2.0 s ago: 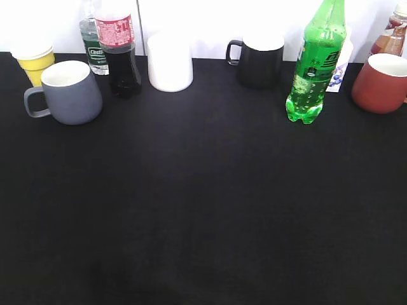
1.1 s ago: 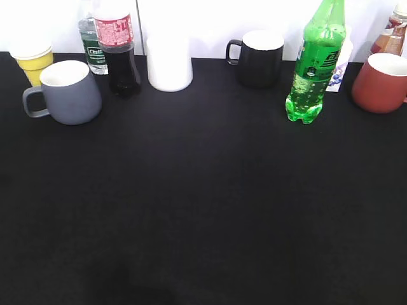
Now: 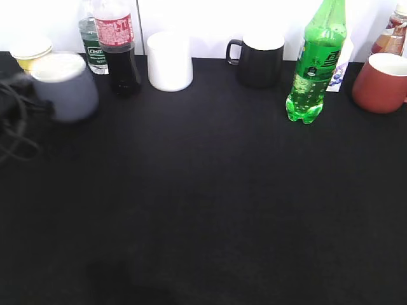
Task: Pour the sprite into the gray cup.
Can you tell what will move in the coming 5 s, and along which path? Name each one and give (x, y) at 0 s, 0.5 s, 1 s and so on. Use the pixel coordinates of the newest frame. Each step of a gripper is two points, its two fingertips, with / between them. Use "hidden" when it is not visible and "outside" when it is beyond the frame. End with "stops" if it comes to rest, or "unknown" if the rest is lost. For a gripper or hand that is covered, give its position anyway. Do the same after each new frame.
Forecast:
gray mug: (62, 87) (104, 95) (109, 103) (109, 104) (115, 117) (122, 130) (124, 139) (125, 140) (125, 140) (125, 140) (122, 137)
green Sprite bottle: (317, 60) (317, 60) (317, 60) (317, 60) (271, 57) (224, 54) (205, 56) (206, 54) (206, 53) (206, 51) (210, 44)
robot's left gripper: (31, 82)/(35, 82) (75, 80)/(79, 81) (80, 89)/(85, 90) (80, 89)/(85, 90) (90, 93)/(95, 95) (101, 106)/(105, 108) (97, 116)/(101, 118) (100, 117)/(104, 119) stops
robot's right gripper: outside outside (355, 95)/(394, 97) (294, 74)/(332, 75) (277, 65)/(302, 60) (197, 71)/(210, 42) (217, 62)/(221, 31) (217, 51)/(218, 20) (217, 48)/(218, 17) (217, 47)/(218, 16) (213, 47)/(223, 16)

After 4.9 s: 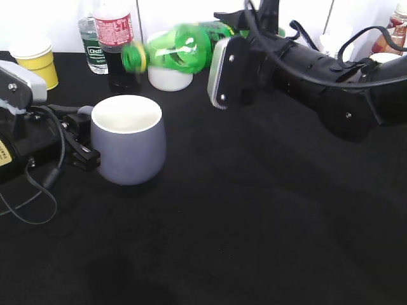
gray mug: (125, 140) (102, 120) (79, 101) (65, 90) stops
green Sprite bottle: (205, 44) (236, 39) (267, 34) (290, 36) (302, 48) (314, 59) stops
robot's left gripper: (101, 115)/(105, 117) (48, 85)/(53, 86) (35, 85)/(41, 86) (7, 80)/(26, 82) outside/(5, 70) outside outside outside stops
robot's right gripper: (215, 47)/(221, 16) (240, 33)/(265, 30) (256, 32)/(280, 30) (312, 25)/(337, 25) (291, 69)/(314, 68) (323, 101)/(361, 98) outside outside outside stops

